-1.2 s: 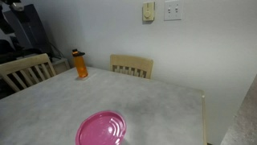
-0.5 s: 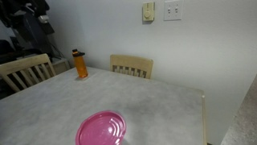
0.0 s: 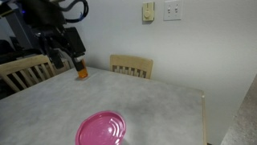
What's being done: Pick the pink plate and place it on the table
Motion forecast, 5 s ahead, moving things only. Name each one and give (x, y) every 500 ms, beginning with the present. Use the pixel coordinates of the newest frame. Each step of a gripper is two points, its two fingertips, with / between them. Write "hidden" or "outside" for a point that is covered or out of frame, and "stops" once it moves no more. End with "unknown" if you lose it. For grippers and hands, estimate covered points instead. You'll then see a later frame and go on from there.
pink plate: (101, 131) (101, 131) (101, 131) (101, 131) (101, 131) (101, 131) (101, 131) (101, 131) (101, 131) (103, 132) (109, 132)
gripper: (81, 68)/(62, 67) (79, 59)/(63, 57) (76, 62)/(70, 55) (76, 87)/(73, 76) (79, 100)/(74, 85) (81, 105)/(74, 93) (92, 119)/(82, 109) (99, 128)/(87, 116) (99, 127)/(86, 115) (103, 133)/(90, 121) (106, 128)/(97, 121)

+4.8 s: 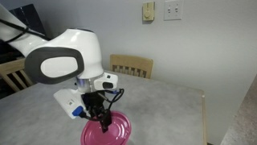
pink plate: (106, 132) (113, 133) (116, 132) (116, 126) (114, 112) (106, 94) (99, 89) (98, 95) (97, 98) stops
gripper: (105, 130)/(94, 121) (106, 124)/(101, 120) (105, 121)/(103, 120) (105, 116)/(103, 115) (102, 103)/(101, 102) (94, 86)/(92, 86) (89, 81)/(87, 82) (89, 88)/(87, 88) (87, 89)/(83, 89) (91, 83)/(80, 82) (88, 69)/(74, 70)

